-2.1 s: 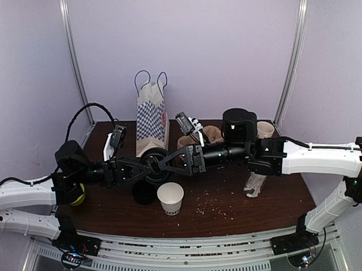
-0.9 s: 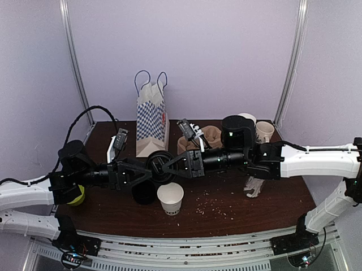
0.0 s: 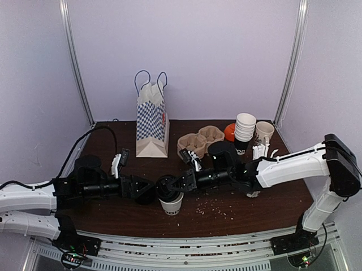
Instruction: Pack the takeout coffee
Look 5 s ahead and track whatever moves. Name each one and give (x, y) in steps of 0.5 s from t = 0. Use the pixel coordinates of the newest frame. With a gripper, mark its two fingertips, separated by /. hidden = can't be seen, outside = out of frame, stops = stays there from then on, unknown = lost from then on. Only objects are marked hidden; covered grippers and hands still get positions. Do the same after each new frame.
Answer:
black cup lid: (168, 188) (169, 188) (169, 189) (170, 190) (170, 191) (171, 191) (173, 191) stops
robot's left gripper: (141, 182)/(153, 184) (147, 186)/(159, 187) (149, 186)/(161, 187) (152, 188)/(163, 189) (154, 189)/(165, 190) (156, 190)/(166, 190) (157, 189)/(167, 190) stops
robot's right gripper: (169, 187)/(171, 188) (171, 186)/(173, 187) (170, 187)/(172, 189) (170, 189)/(172, 190) (171, 189)/(173, 191) (171, 190)/(174, 192) (172, 190)/(178, 194) (173, 187)/(181, 191) (179, 186)/(187, 190) (177, 185)/(188, 188) (180, 191)/(189, 194)

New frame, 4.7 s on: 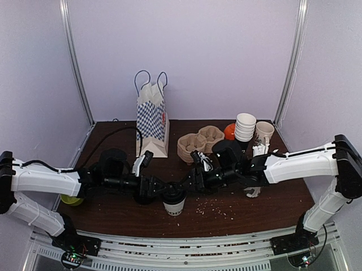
robot's left gripper: (158, 187)/(169, 188) (159, 189)/(169, 190) (160, 192)/(170, 193) (159, 189)/(170, 191) (159, 187)/(169, 189) (163, 190)/(168, 190) (157, 188)/(169, 190) (158, 192)/(167, 193) (160, 192)/(167, 193) (153, 185)/(167, 188) (159, 178)/(176, 190)
robot's right gripper: (178, 187)/(188, 190) (180, 192)/(188, 194) (181, 193)/(187, 195) (179, 191)/(189, 195) (177, 185)/(187, 190) (178, 186)/(186, 191) (177, 184)/(187, 188) (177, 194)/(187, 197) (178, 195)/(186, 198) (178, 189)/(189, 193) (193, 172)/(206, 174)

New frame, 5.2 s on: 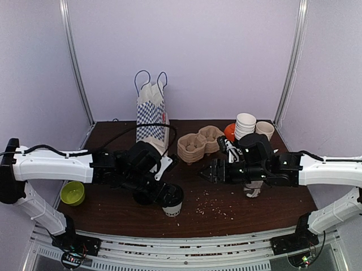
black cup lid: (171, 194) (172, 194) (169, 185) (150, 166) (112, 155) (113, 161) (111, 162) stops
white paper coffee cup: (171, 202) (172, 200) (169, 192) (152, 174) (114, 162) (114, 169) (113, 170) stops
robot's left gripper: (161, 185)/(179, 199) (162, 188)/(180, 202) (161, 186)/(178, 199) (144, 159)/(163, 169) (104, 153)/(122, 157) (105, 161)/(123, 164) (101, 160)/(121, 163) (109, 152)/(114, 152) (115, 160)/(115, 160) (111, 158)/(121, 157) (90, 129)/(109, 129)
robot's right gripper: (198, 173)/(211, 175) (200, 175)/(213, 176) (200, 175)/(213, 176) (199, 175)/(213, 176) (196, 178)/(209, 179) (196, 177)/(209, 177) (195, 177)/(208, 178) (195, 177)/(207, 178) (193, 178)/(206, 179) (185, 181)/(198, 183) (152, 179)/(166, 182)

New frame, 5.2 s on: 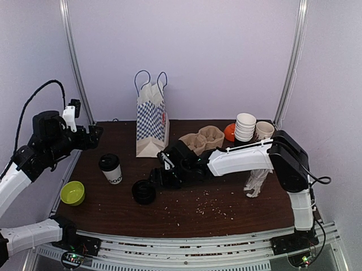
stack of black lids: (144, 192) (140, 193) (124, 198) (109, 202) (109, 202) (109, 202) (102, 200) (99, 199) stops
robot's left gripper: (83, 128)/(103, 129) (84, 136)/(103, 137) (83, 135)/(103, 137) (83, 136)/(103, 138) (111, 160)/(123, 162) (134, 203)/(137, 204) (119, 203)/(122, 203) (117, 185)/(135, 188) (116, 137)/(135, 143) (107, 139)/(128, 147) (109, 138)/(130, 147)
robot's right gripper: (147, 184)/(162, 186) (147, 191)/(156, 191) (130, 195)/(138, 196) (111, 196)/(124, 200) (162, 153)/(178, 155) (197, 167)/(214, 166) (199, 160)/(216, 159) (195, 144)/(213, 143) (175, 144)/(190, 138) (178, 150)/(188, 145) (183, 151)/(188, 149)

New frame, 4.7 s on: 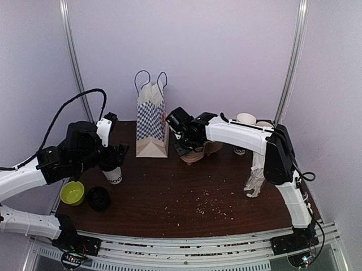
single cardboard cup carrier: (201, 141) (201, 141) (201, 149) (194, 165) (192, 168) (191, 172) (191, 173) (191, 174) (191, 173) (191, 170) (192, 169)
stack of cardboard cup carriers: (201, 146) (201, 146) (201, 153) (194, 169) (192, 173) (191, 177) stops
robot's left gripper: (108, 138)/(128, 147) (109, 138)/(129, 147) (110, 139)/(130, 148) (112, 140)/(132, 149) (115, 143)/(136, 151) (132, 160)/(149, 160) (142, 170)/(156, 167) (148, 176)/(160, 174) (152, 180)/(164, 179) stops
robot's right gripper: (180, 149)/(189, 145) (184, 151)/(188, 150) (187, 159)/(191, 157) (177, 181)/(180, 179) (171, 195)/(181, 186) (180, 187)/(188, 181) (179, 190)/(185, 185) (181, 189)/(181, 189) (181, 187)/(181, 187) (182, 182)/(182, 182) (184, 179)/(184, 179)

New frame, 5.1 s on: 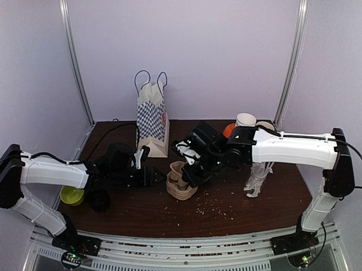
single cardboard cup carrier: (192, 169) (192, 169) (192, 169) (192, 170) (193, 167) (195, 159) (199, 152) (206, 149) (210, 146) (214, 140) (216, 136)
stack of cardboard cup carriers: (191, 177) (191, 177) (191, 177) (192, 177) (192, 177) (192, 177) (192, 177) (192, 177) (193, 171) (195, 150) (197, 135)
robot's left gripper: (155, 180)/(166, 179) (163, 181)/(172, 180) (164, 184)/(172, 183) (165, 184)/(173, 183) (166, 184)/(174, 183) (167, 184)/(174, 183) (164, 183)/(176, 183) (170, 192)/(178, 196) (182, 211)/(183, 211) (194, 185)/(195, 185) (201, 157)/(203, 157)
robot's right gripper: (184, 179)/(184, 179) (183, 179)/(184, 179) (189, 164)/(195, 161) (187, 169)/(197, 163) (191, 167)/(194, 165) (193, 158)/(197, 156) (201, 142)/(204, 141) (210, 144)/(213, 143) (215, 139)/(218, 138) (219, 134)/(222, 133) (222, 127)/(225, 126)

